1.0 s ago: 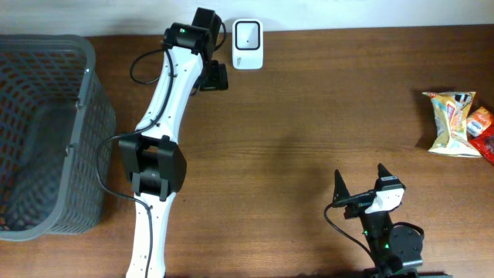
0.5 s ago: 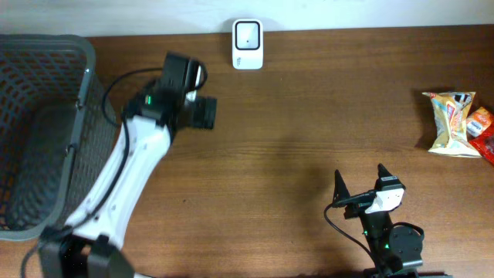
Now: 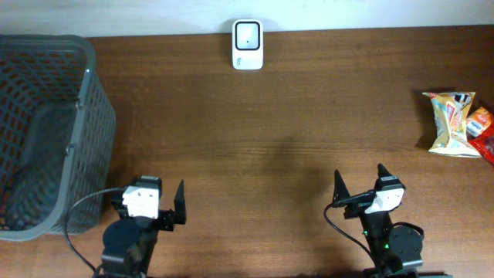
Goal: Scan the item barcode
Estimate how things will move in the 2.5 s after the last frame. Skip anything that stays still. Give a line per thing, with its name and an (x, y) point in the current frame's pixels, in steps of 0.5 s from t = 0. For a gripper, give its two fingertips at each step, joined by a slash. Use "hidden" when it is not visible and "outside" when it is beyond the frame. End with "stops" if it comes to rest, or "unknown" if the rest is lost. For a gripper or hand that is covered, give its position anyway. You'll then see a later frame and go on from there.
left gripper: (123, 181)/(182, 180) (114, 175)/(163, 172) stops

